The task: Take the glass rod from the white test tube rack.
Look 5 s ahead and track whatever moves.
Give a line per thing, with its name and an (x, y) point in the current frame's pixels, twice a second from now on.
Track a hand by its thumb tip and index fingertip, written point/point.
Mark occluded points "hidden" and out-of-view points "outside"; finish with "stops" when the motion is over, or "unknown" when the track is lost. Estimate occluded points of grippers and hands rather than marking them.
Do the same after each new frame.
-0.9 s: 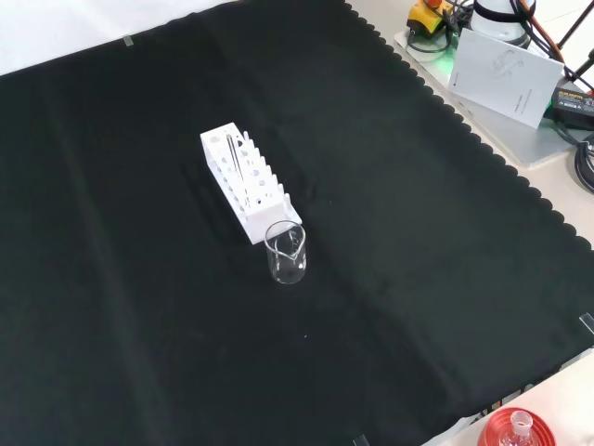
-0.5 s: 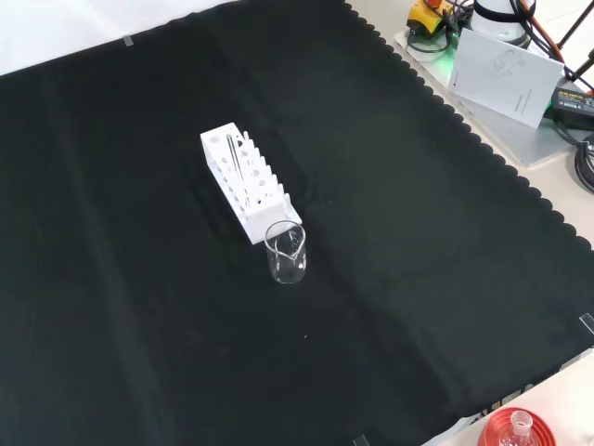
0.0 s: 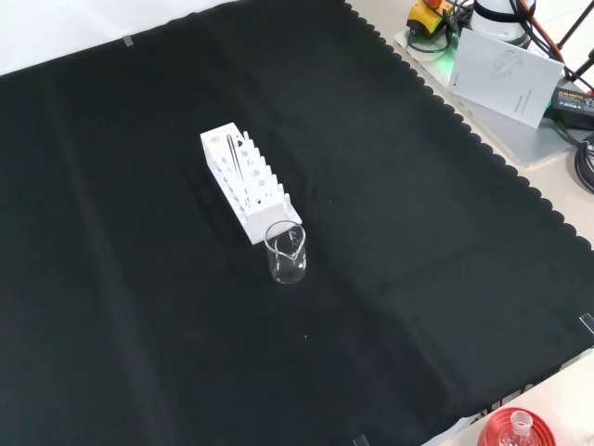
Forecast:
white and black robot hand: outside outside outside outside (291, 22)/(244, 20) (286, 65)/(242, 68) (287, 98)/(245, 106) (273, 113)/(229, 120) (261, 122)/(217, 130) (250, 130)/(208, 140) (250, 137)/(211, 146)

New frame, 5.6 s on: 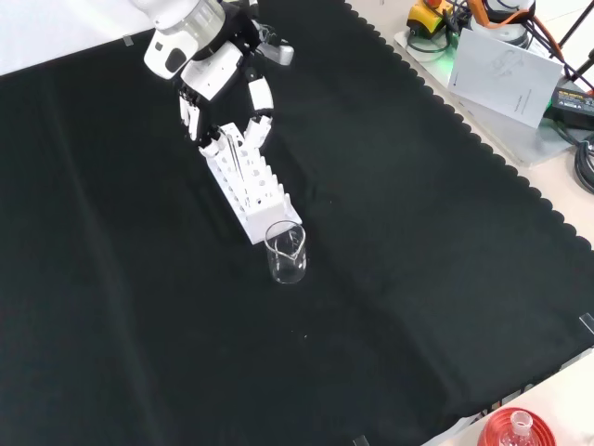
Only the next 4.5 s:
glass rod: (239, 172) (238, 172) (237, 173) (237, 173) (239, 171) (237, 163) (237, 162) (237, 152) (238, 144) (237, 134)
white and black robot hand: (249, 145)/(214, 153) (244, 146)/(216, 153) (239, 147)/(218, 152) (234, 148)/(220, 151) (239, 141)/(227, 145) (237, 129)/(226, 132) (236, 128)/(225, 131) (237, 117)/(225, 121) (240, 106)/(228, 110) (247, 95)/(234, 96)

